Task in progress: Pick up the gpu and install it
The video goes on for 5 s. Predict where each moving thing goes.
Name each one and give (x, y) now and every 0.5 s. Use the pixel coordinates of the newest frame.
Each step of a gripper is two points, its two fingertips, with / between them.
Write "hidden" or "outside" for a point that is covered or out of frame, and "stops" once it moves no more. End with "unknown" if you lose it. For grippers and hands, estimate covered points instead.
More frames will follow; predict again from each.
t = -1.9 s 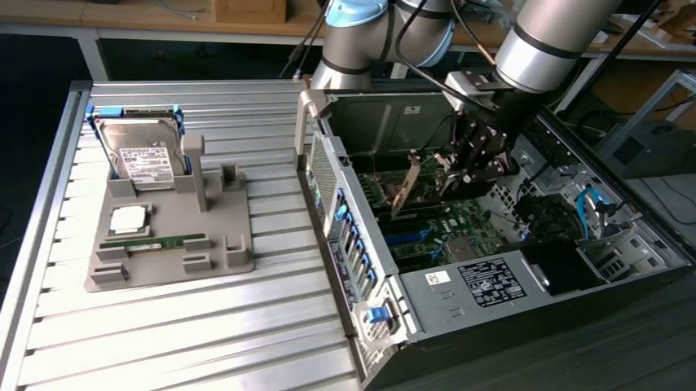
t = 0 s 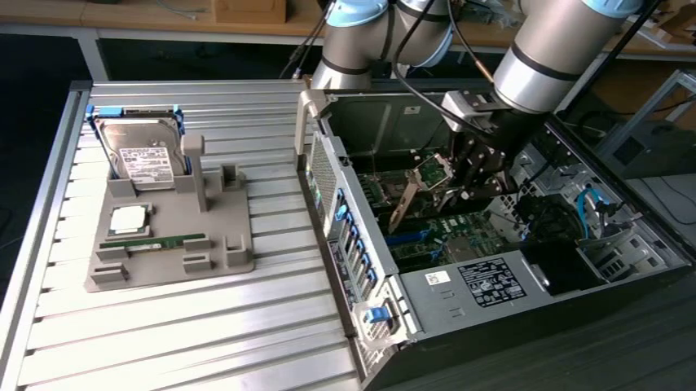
graphics card with metal bracket: (438, 209) (438, 209) (437, 209) (436, 209) (433, 209) (428, 209) (424, 210) (422, 211) stops
gripper: (457, 194)/(462, 203) (456, 194)/(462, 203) (456, 194)/(462, 203) (455, 194)/(461, 203) (451, 195)/(457, 204) (445, 196)/(451, 205) (442, 197)/(447, 206) (439, 198)/(444, 207) (436, 199)/(441, 208) (432, 201)/(437, 210) (430, 201)/(435, 211)

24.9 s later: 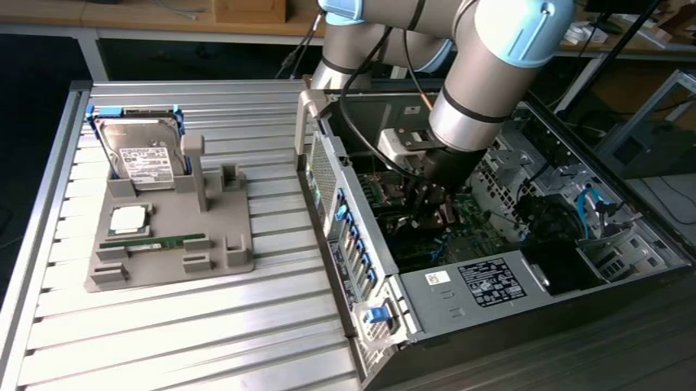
gripper: (410, 221)/(414, 231) (409, 223)/(414, 232) (409, 225)/(413, 234) (408, 225)/(413, 234) (406, 219)/(416, 239) (407, 216)/(417, 236) (409, 203)/(419, 223) (411, 200)/(417, 214) (418, 206)/(419, 207) (430, 206)/(430, 206) (444, 206)/(444, 206)

